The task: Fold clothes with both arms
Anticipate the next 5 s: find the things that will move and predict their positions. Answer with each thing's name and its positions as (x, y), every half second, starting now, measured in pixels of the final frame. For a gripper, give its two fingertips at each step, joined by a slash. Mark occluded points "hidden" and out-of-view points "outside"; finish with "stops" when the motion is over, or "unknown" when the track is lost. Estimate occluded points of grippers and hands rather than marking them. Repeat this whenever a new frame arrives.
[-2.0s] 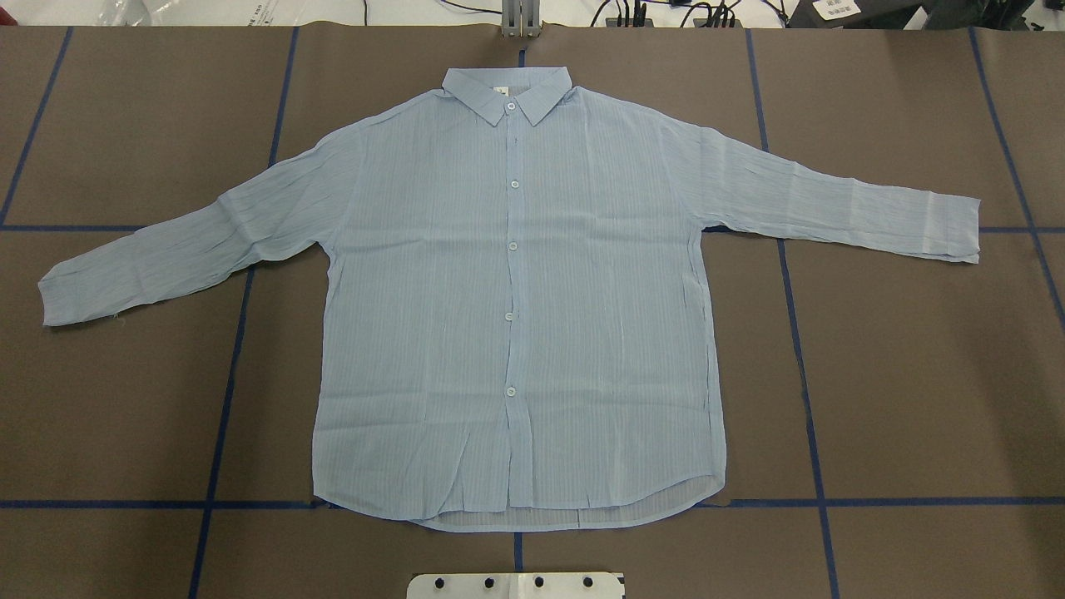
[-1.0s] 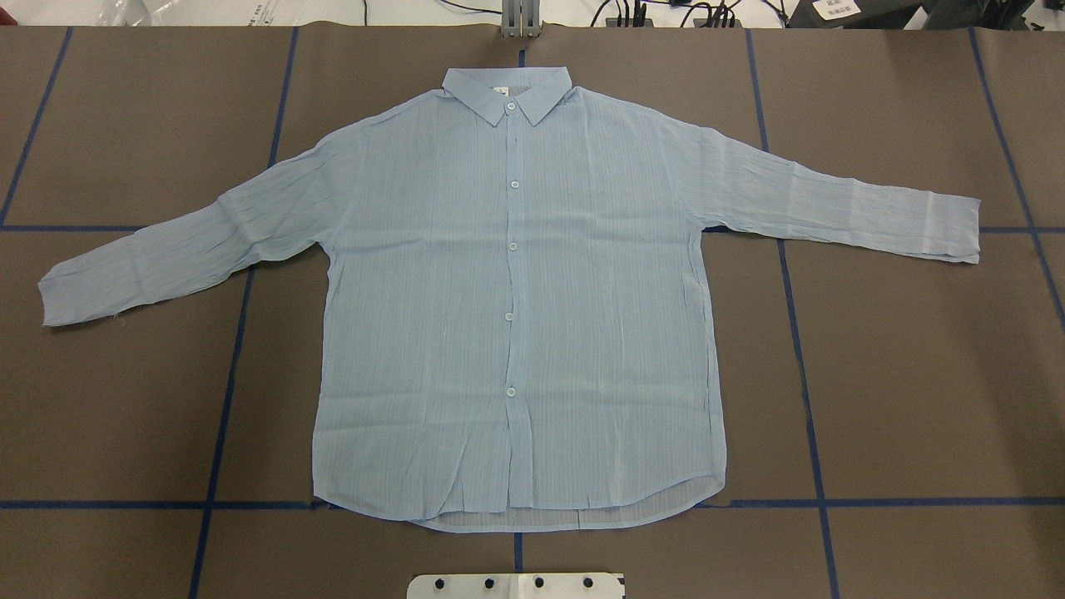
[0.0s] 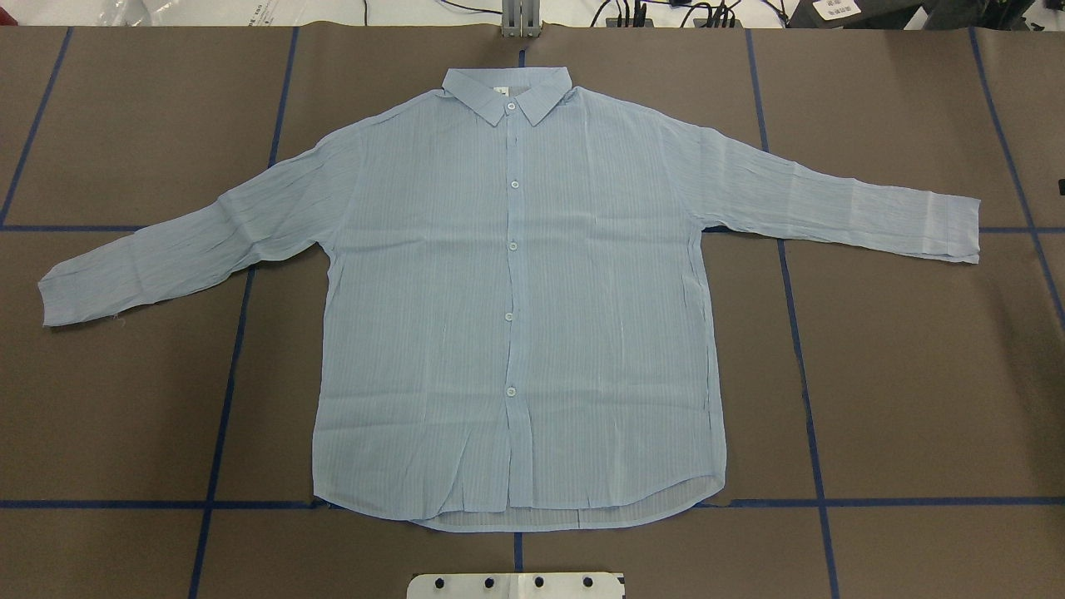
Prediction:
light blue button-up shirt: (513, 295) (513, 295) (513, 295) (513, 295) (513, 295) (513, 295) (508, 295) (503, 295) (497, 295) (492, 296) (487, 298)
robot's right gripper: (1061, 188)/outside (982, 189)/(1031, 183) (954, 199)/(1002, 192) (951, 208)/(995, 202) (954, 210)/(981, 206) (959, 199)/(960, 199) (931, 158)/(931, 158) (821, 116)/(821, 116) (673, 99)/(674, 99) (556, 102)/(557, 103) (461, 123)/(462, 123)

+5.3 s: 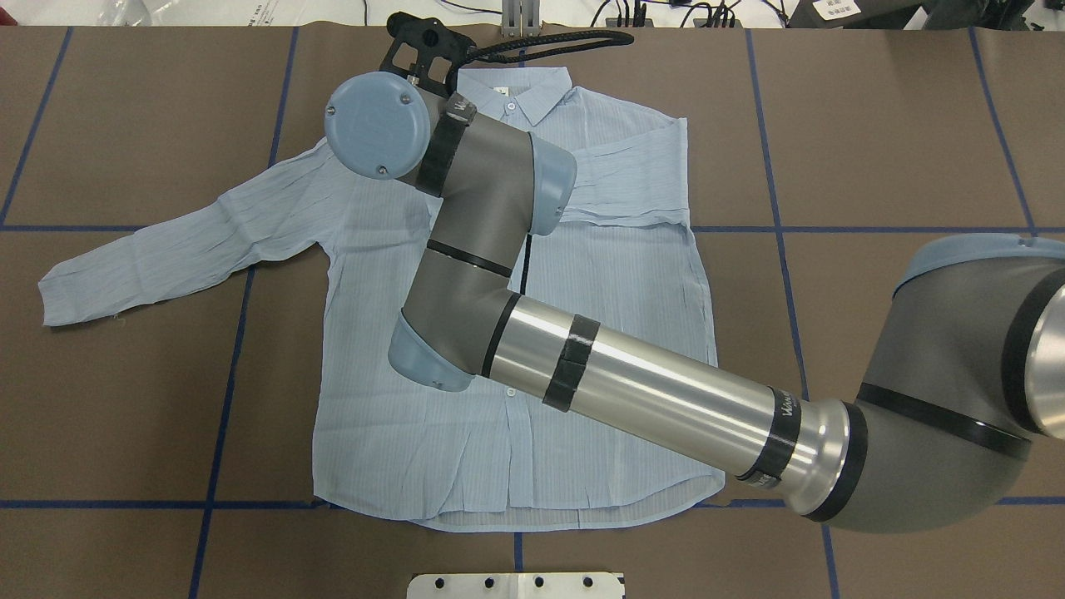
robot's left gripper: outside outside outside outside outside/(37, 273) (29, 287)/(68, 301) (45, 299)/(85, 314) (45, 305)/(85, 321) (45, 310)/(83, 325) (52, 311)/(83, 324) (68, 316)/(83, 322)
robot's right gripper: (421, 123)/(434, 128) (392, 108)/(453, 131) (517, 70)/(582, 88) (770, 77)/(836, 77) (980, 107)/(1042, 95) (1009, 119)/outside (1012, 123)/outside stops

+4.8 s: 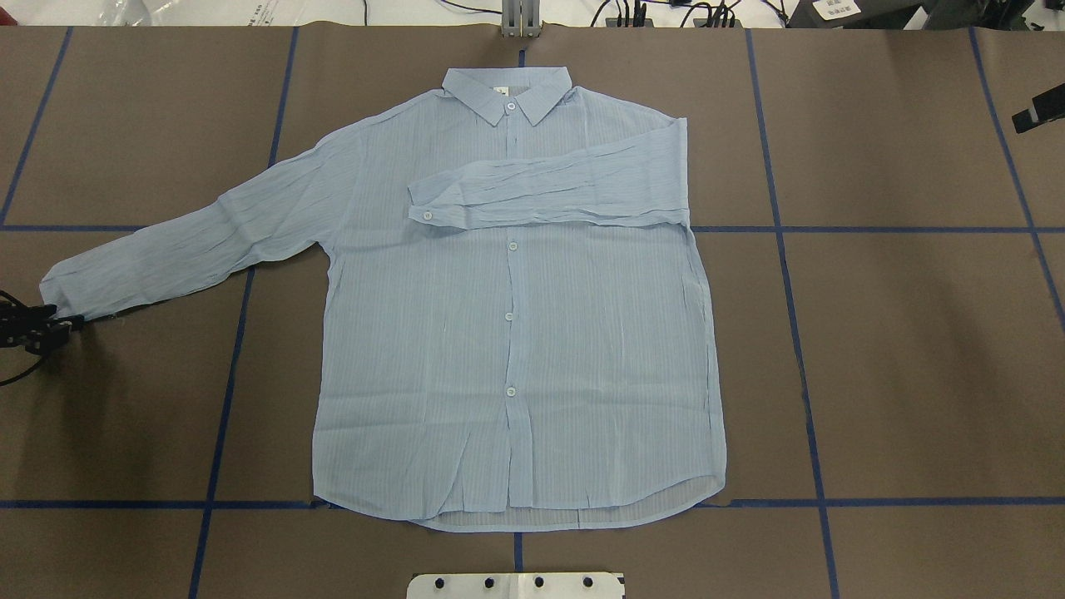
light blue button-up shirt: (484, 299) (485, 299) (488, 299) (496, 299) (507, 302) (516, 306) stops
robot's left gripper: (62, 314)/(81, 322) (82, 315)/(89, 318) (105, 276)/(108, 277) (191, 182)/(194, 183) (340, 115)/(343, 116) (491, 160)/(494, 160) (560, 200)/(568, 201) (558, 207)/(608, 211) (524, 201)/(584, 212) (492, 192)/(549, 203) (449, 190)/(505, 206)
robot's right gripper: (1014, 126)/outside (1014, 125)/outside (1014, 126)/outside (1014, 125)/outside (1014, 125)/outside (1014, 126)/outside (1014, 127)/outside (1012, 123)/outside (939, 112)/(1003, 111) (862, 113)/(927, 115) (809, 142)/(876, 148)

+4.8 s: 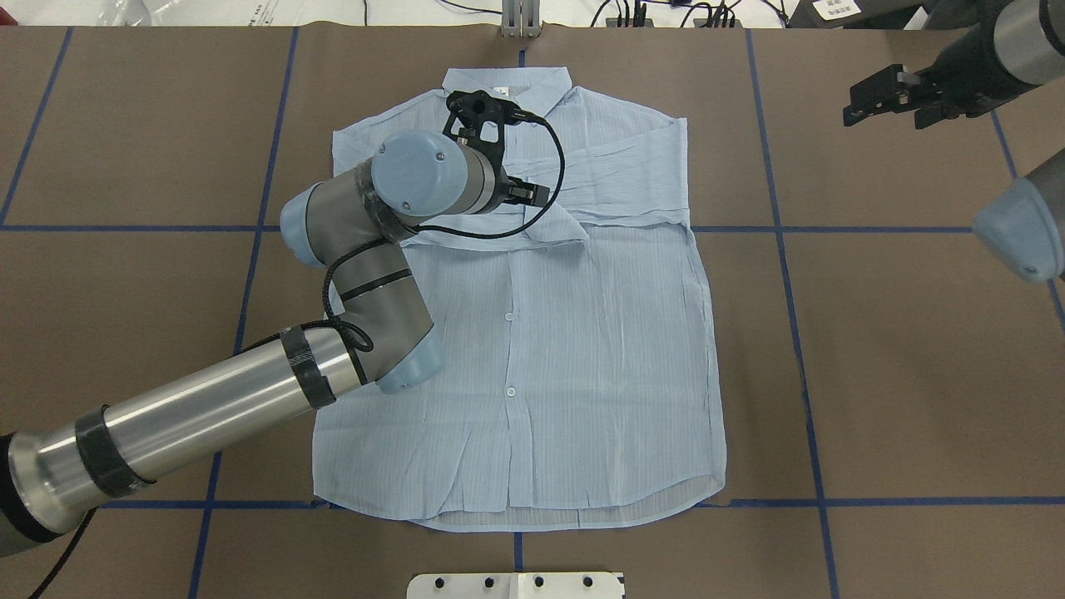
robot's left gripper: (474, 183)/(530, 196) (400, 208)/(458, 228) (302, 302)/(362, 319) (286, 411)/(345, 418) (299, 462)/(340, 465) (305, 476)/(330, 478) (315, 485)/(337, 487) (327, 492)/(332, 492) (331, 491)/(332, 491) (339, 491)/(340, 491) (345, 484)/(345, 484)
robot's right gripper: (841, 122)/(907, 124) (771, 195)/(839, 205) (755, 304)/(825, 317) (748, 361)/(819, 372) (746, 365)/(817, 376) (743, 369)/(814, 379) (742, 371)/(813, 381) (741, 373)/(812, 383) (731, 386)/(801, 397) (741, 416)/(800, 426) (741, 452)/(767, 457)

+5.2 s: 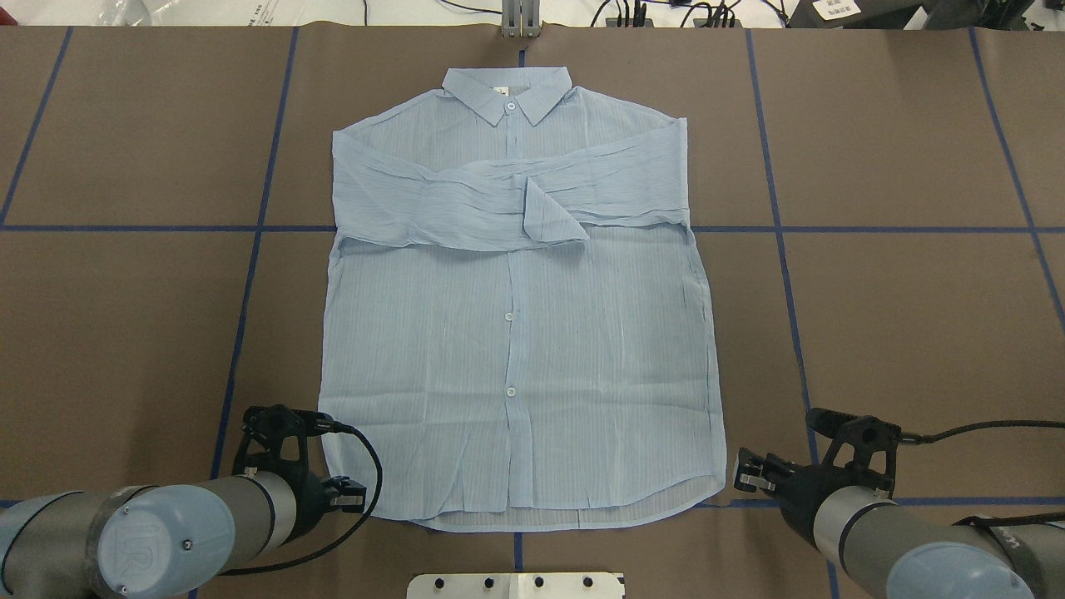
light blue button-up shirt: (517, 306) (517, 306) (517, 306) (517, 306) (523, 311) (543, 356) (553, 397) (550, 363) (546, 310) (547, 291) (546, 287)
robot's left gripper: (346, 480)/(346, 480) (347, 474)/(347, 474) (347, 474)/(348, 474) (349, 473)/(349, 473) (351, 474)/(352, 474) (342, 516)/(342, 516) (295, 577)/(295, 577) (386, 430)/(387, 430) (386, 280)/(386, 280) (395, 185)/(395, 185) (385, 180)/(386, 180)
robot's right gripper: (735, 459)/(759, 463) (714, 463)/(740, 468) (705, 472)/(733, 476) (705, 473)/(720, 475) (727, 472)/(727, 472) (779, 555)/(780, 555) (800, 567)/(800, 567) (758, 451)/(758, 452) (729, 299)/(730, 299) (712, 202)/(712, 202) (702, 185)/(703, 185)

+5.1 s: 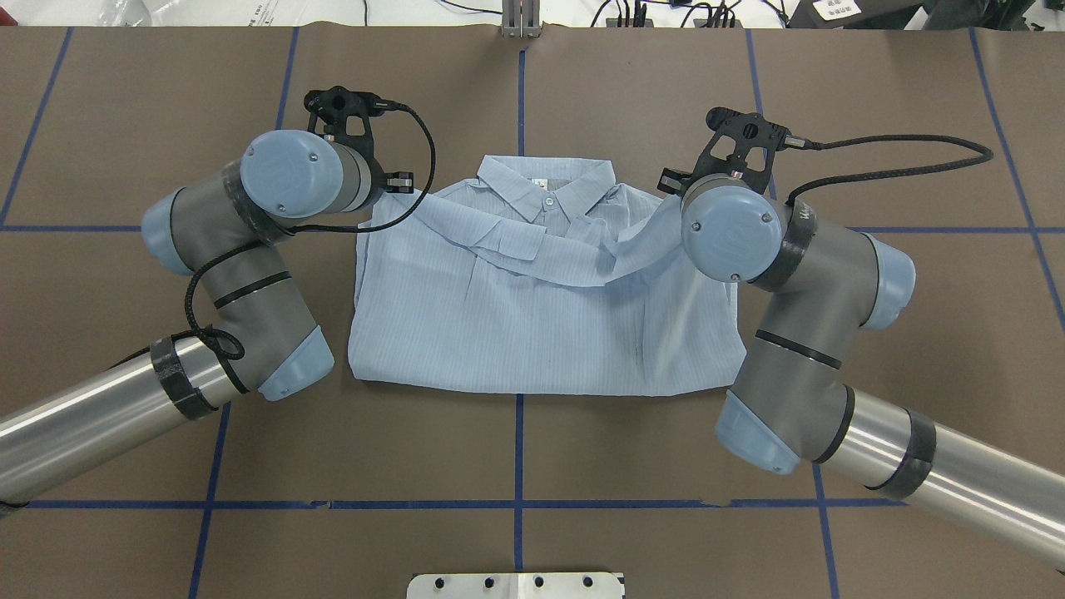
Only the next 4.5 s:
robot's left gripper: (384, 182)/(384, 182) (377, 189)/(377, 189) (370, 186)/(380, 187) (334, 210)/(385, 224) (332, 294)/(389, 308) (352, 342)/(403, 353) (355, 354)/(393, 362) (347, 358)/(384, 366) (364, 363)/(375, 365) (344, 333)/(345, 333)
robot's right gripper: (703, 185)/(703, 186) (711, 185)/(711, 185) (707, 183)/(724, 188) (688, 177)/(747, 194) stops

